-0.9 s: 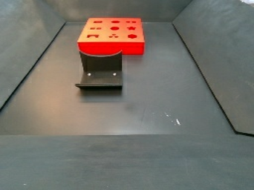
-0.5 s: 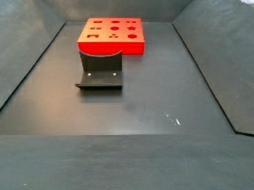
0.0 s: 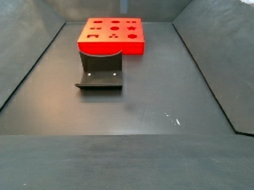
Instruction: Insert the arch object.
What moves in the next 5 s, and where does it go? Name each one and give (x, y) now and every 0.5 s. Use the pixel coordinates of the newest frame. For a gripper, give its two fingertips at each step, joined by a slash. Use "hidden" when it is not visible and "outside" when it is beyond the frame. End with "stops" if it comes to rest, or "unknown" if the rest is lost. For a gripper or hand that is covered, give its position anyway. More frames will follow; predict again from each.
blue arch peg: (124, 6) (112, 10) (102, 13) (99, 15) (99, 17) (98, 16) (93, 15) (93, 18) (91, 17) (92, 21) (92, 23)
robot gripper: outside (115, 1)/(109, 0) (104, 7)/(100, 6) (100, 12)/(97, 10) (99, 15)/(98, 12) (97, 14)/(97, 12) (92, 12)/(93, 10) (92, 16)/(93, 14) (89, 16)/(91, 13) (92, 19)/(93, 16) (91, 22)/(92, 19)

